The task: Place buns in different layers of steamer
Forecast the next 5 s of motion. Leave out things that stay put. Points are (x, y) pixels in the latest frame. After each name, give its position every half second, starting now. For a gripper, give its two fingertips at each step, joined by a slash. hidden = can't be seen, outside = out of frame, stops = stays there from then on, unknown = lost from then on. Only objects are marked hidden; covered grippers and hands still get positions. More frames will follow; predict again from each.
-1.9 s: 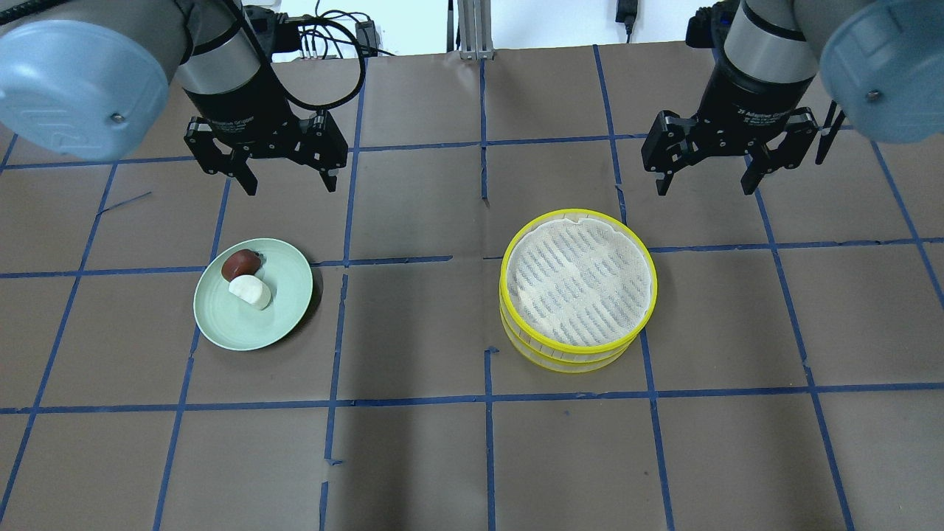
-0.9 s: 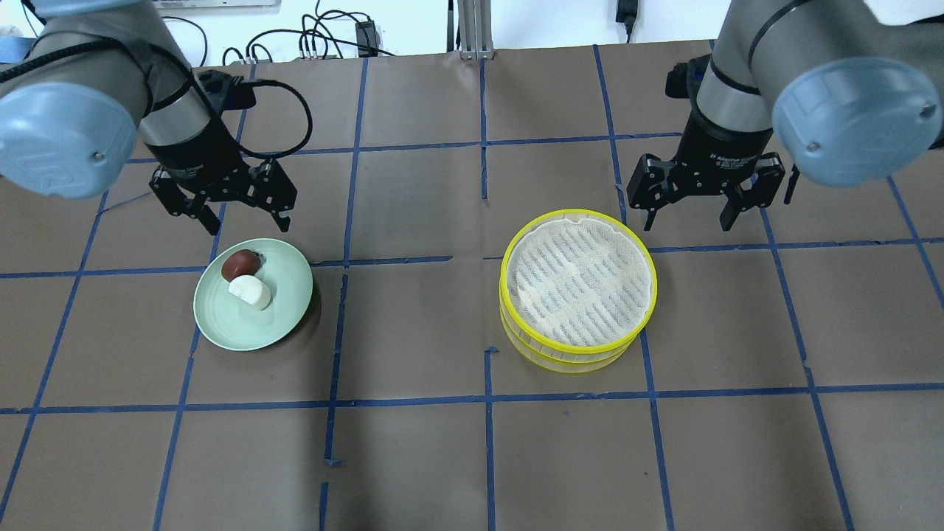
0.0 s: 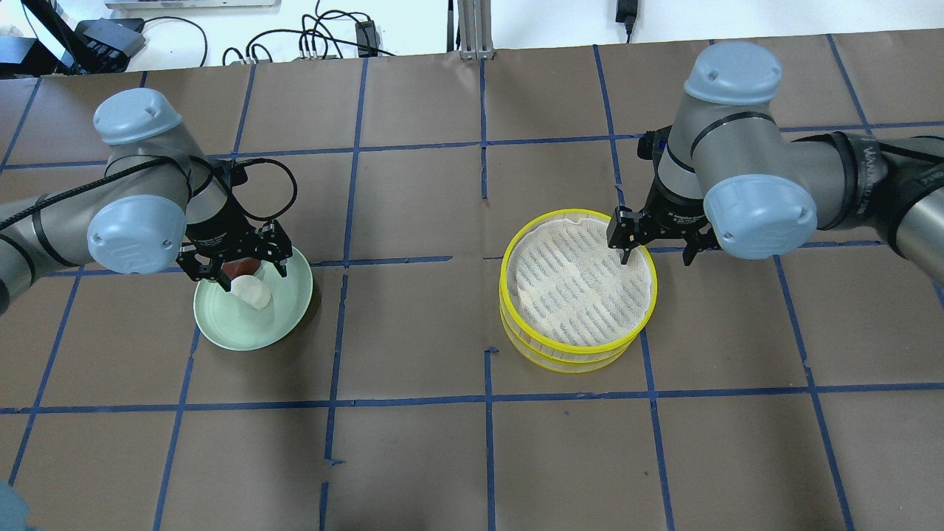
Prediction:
white bun: (251, 292) (251, 292) (251, 292) (251, 292) (251, 292) (263, 280) (328, 253) (482, 255) (554, 299) (565, 299) hidden
yellow-rimmed steamer layer: (578, 286) (579, 284) (584, 272) (589, 259) (605, 244) (654, 235) (697, 242) (704, 243) (704, 243) (700, 245) (663, 246)
robot's left gripper: (232, 287)/(283, 274) (224, 297)/(274, 282) (224, 300)/(272, 283) (230, 303)/(274, 286) (238, 304)/(272, 290) (250, 291)/(256, 289) (321, 251)/(327, 249) (483, 255)/(488, 253) (535, 291)/(557, 282) (467, 262)/(517, 241) (332, 233)/(381, 222)
robot's right gripper: (626, 257)/(685, 259) (632, 268)/(673, 269) (647, 271)/(653, 271) (653, 265)/(659, 265) (678, 238)/(685, 238) (732, 227)/(740, 227) (780, 231)/(787, 230) (784, 232)/(792, 231) (784, 231)/(791, 230) (781, 232)/(789, 232) (747, 239)/(754, 239)

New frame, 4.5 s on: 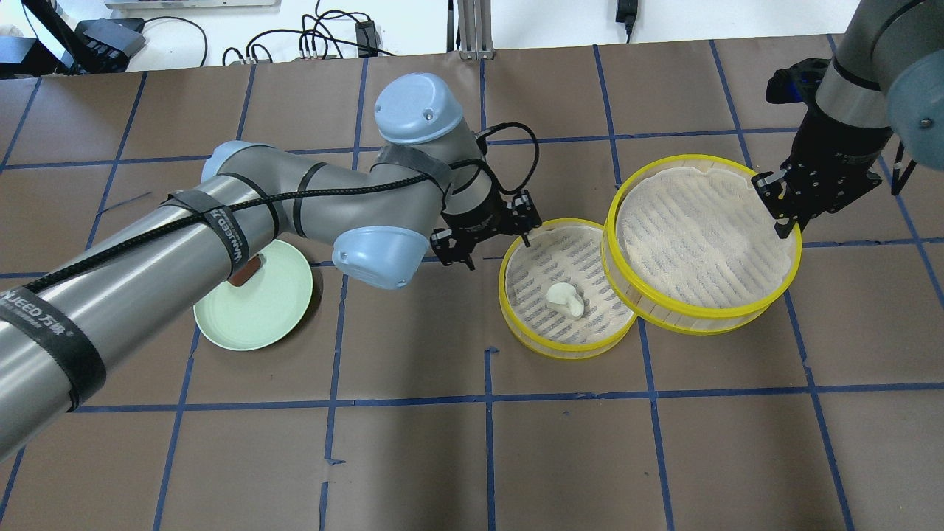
brown bun: (240, 267) (240, 267) (240, 267) (240, 267) (242, 268) (246, 267) (243, 261) (240, 257) (239, 256) (243, 246) (250, 231)
yellow-rimmed steamer layer: (702, 245) (666, 246) (629, 248) (596, 250) (589, 257) (585, 263) (583, 265) (574, 269) stops
robot's left gripper: (476, 265)/(526, 243) (340, 234)/(389, 222) (234, 229)/(282, 230) (216, 255)/(256, 259) (220, 272)/(255, 274) (232, 275)/(248, 276) (234, 267)/(238, 267) (230, 264)/(236, 264) (228, 261)/(234, 261) (228, 260)/(234, 261) (236, 239)/(242, 239)
robot's right gripper: (782, 232)/(789, 231) (751, 239)/(758, 239) (694, 245)/(701, 245) (669, 250)/(675, 251) (661, 260)/(667, 260) (656, 264)/(662, 265) (653, 266)/(660, 267) (645, 268)/(652, 268) (650, 268)/(656, 268) (648, 275)/(655, 275) (630, 268)/(676, 268)

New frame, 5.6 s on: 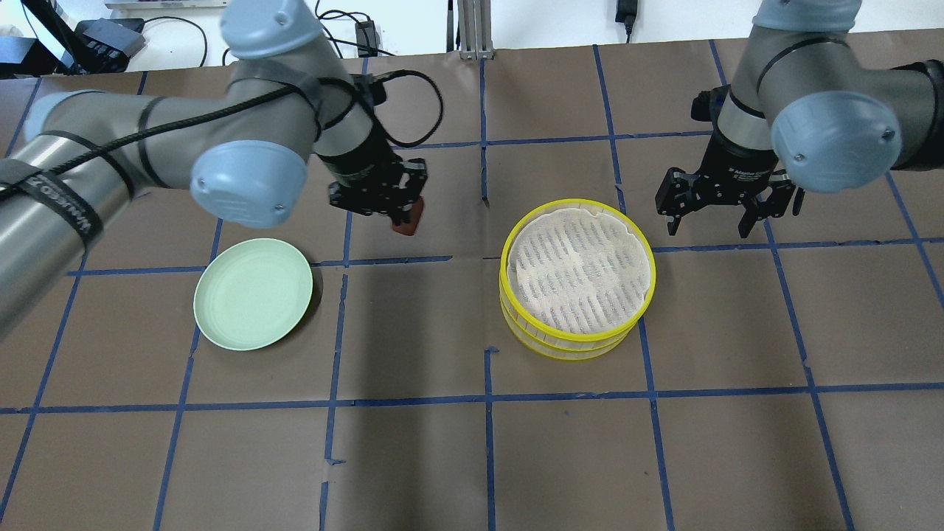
brown bun: (407, 215) (539, 261) (626, 280) stops
robot's left gripper: (401, 220)/(408, 218) (540, 250)/(549, 246) (529, 267)/(568, 251) (460, 234)/(521, 217) (308, 185)/(381, 183) (228, 171)/(304, 175) (242, 178)/(316, 177) (249, 174)/(322, 171) stops
robot's right gripper: (674, 229)/(740, 232) (709, 207)/(779, 211) (724, 179)/(804, 182) (709, 181)/(791, 181) (678, 172)/(757, 166) (672, 155)/(753, 151) (672, 144)/(755, 142) stops

